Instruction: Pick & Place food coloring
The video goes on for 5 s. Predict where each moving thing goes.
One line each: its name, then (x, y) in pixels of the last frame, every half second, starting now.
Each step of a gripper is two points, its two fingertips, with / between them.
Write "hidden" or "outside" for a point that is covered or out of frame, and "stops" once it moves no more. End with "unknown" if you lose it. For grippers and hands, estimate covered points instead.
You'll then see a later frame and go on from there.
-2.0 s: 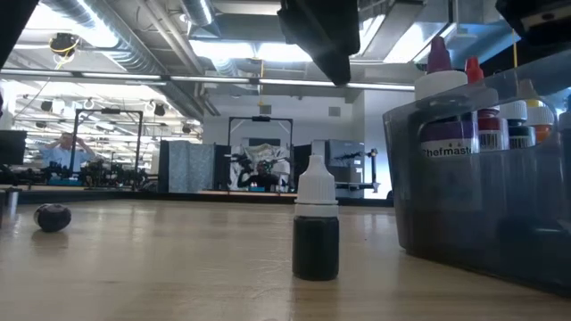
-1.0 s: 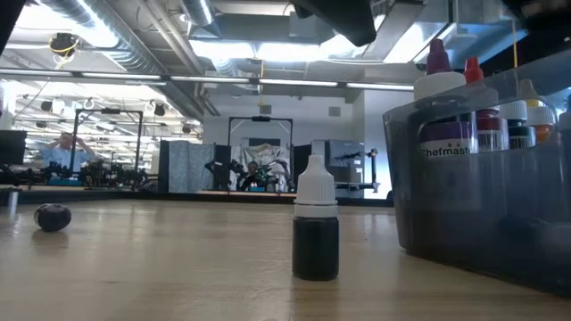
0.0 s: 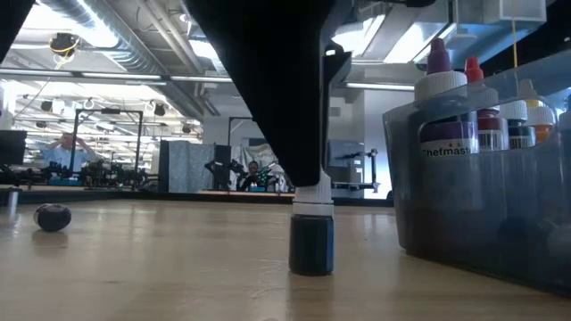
small dark green dropper bottle with white cap: (312, 217) (322, 214) (314, 193) (373, 74) (468, 14) (439, 47) (390, 138) (374, 187) (375, 196) (377, 199) (379, 201)
robot's left gripper: (307, 181)/(297, 181) (320, 207)/(314, 209) (311, 203)/(305, 204) (362, 79)/(362, 69) (443, 8)/outside (429, 19)/(433, 15) (389, 142)/(392, 141) (371, 195)/(373, 196) (373, 194)/(377, 195) (375, 194)/(379, 195) (380, 144)/(386, 143)
robot's right gripper: outside outside outside outside outside outside outside outside outside/(562, 40) outside/(544, 52) outside/(549, 36)

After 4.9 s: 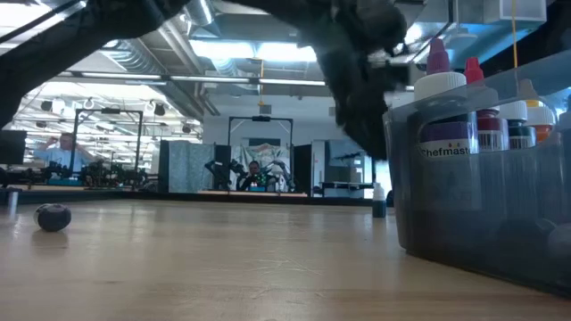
robot's left gripper: (378, 161)/(384, 161) (392, 119)/(398, 113) (359, 152)/(365, 147) (310, 105)/(315, 99) (287, 121)/(290, 115) stops
robot's right gripper: outside/(553, 48) (515, 49)/(500, 53) (493, 76)/(480, 80) (449, 72)/(438, 76) (390, 129)/(384, 130) (375, 168)/(370, 167) (378, 188)/(373, 186) stops

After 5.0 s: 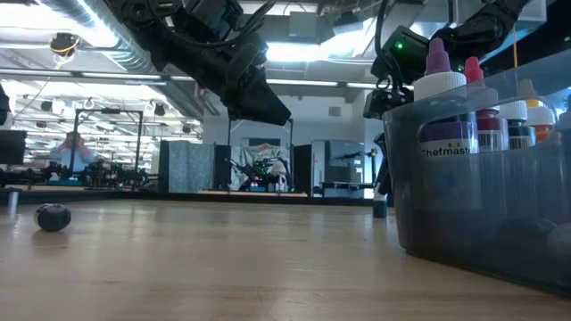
robot's right gripper: (379, 188)/(376, 187) (381, 188)/(375, 187) (379, 187)/(374, 186) (380, 195)/(375, 194) (379, 193)/(377, 193) (404, 86)/(401, 89) (517, 8)/(507, 19) outside outside outside outside

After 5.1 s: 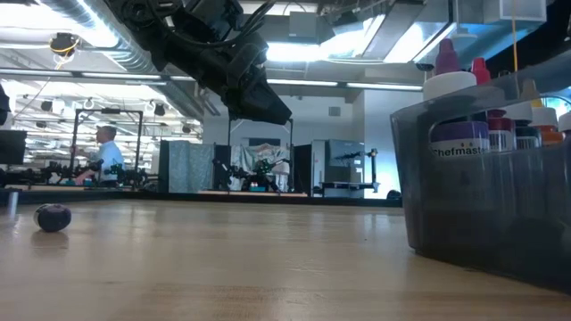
small dark purple dropper bottle: (53, 218) (53, 218) (53, 218) (53, 218) (53, 218) (53, 218) (53, 218) (53, 218) (53, 218) (53, 218) (65, 217)
translucent gray bin of food coloring bottles: (501, 178) (501, 178) (501, 178) (509, 178) (517, 178) stops
robot's left gripper: (286, 122)/(290, 116) (286, 122)/(290, 116) (286, 122)/(290, 116) (286, 122)/(290, 116) (286, 122)/(290, 116) (286, 122)/(291, 115) (268, 133)/(262, 125) (205, 150)/(181, 144) (126, 175)/(96, 171) (89, 204)/(53, 200) (77, 232)/(42, 233)
robot's right gripper: outside outside outside outside outside outside outside/(525, 13) outside stops

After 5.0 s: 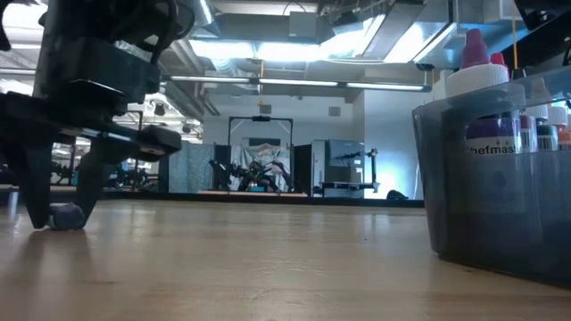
small dark purple dropper bottle: (65, 217) (94, 216) (270, 129) (344, 25) hidden hidden hidden hidden hidden hidden hidden
robot's left gripper: (77, 232)/(42, 233) (97, 236)/(74, 236) (288, 151)/(287, 151) outside (369, 1)/outside outside outside outside outside outside outside
robot's right gripper: outside outside outside (491, 22)/(485, 26) outside outside outside outside outside outside outside

